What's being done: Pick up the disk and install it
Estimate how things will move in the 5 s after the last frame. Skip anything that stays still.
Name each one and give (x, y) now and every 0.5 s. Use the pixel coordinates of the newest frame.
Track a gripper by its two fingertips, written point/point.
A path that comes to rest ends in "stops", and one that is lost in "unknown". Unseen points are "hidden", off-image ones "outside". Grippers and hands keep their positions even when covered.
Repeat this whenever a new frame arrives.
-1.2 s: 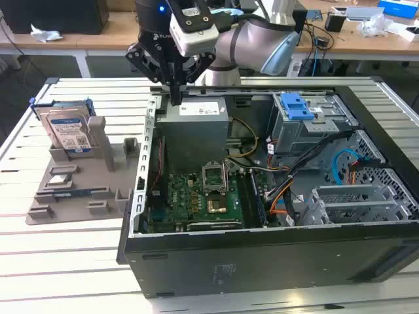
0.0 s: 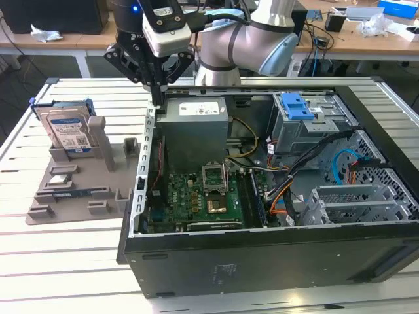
black robot gripper: (155, 105)/(160, 105) (149, 106)/(155, 105) (144, 106)/(149, 105) (138, 106)/(144, 105) (132, 106)/(138, 106) (126, 107)/(131, 106) (118, 107)/(124, 106) (112, 107)/(118, 106) (104, 106)/(110, 105) (94, 105)/(100, 105) (84, 105)/(90, 105)

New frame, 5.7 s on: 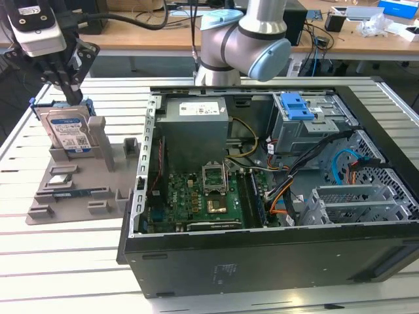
black robot gripper: (73, 105)/(79, 105) (67, 105)/(72, 105) (61, 105)/(67, 105) (57, 105)/(63, 105) (52, 105)/(58, 104) (47, 105)/(53, 104) (42, 105)/(48, 104) (36, 104)/(42, 103) (32, 104)/(38, 103) stops

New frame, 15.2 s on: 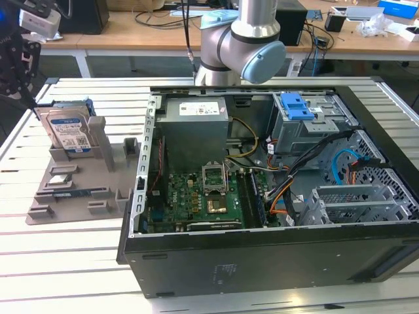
black robot gripper: (29, 109)/(33, 107) (29, 109)/(32, 107) (29, 109)/(32, 107) (29, 109)/(31, 107) (28, 109)/(31, 107) (28, 109)/(31, 107) (28, 109)/(30, 107) (27, 109)/(30, 107) (27, 109)/(29, 107) (22, 113)/(33, 102) (21, 114)/(36, 98)

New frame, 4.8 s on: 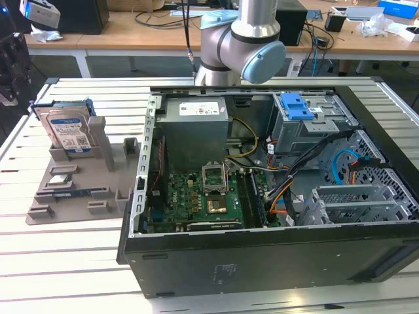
black robot gripper: (20, 115)/(35, 99) (24, 112)/(38, 96) (28, 108)/(41, 94) (33, 104)/(45, 91) (37, 101)/(48, 88) (40, 102)/(50, 88) (43, 103)/(52, 90) (44, 107)/(53, 94) (45, 111)/(54, 97) (48, 116)/(57, 102) (52, 122)/(60, 107)

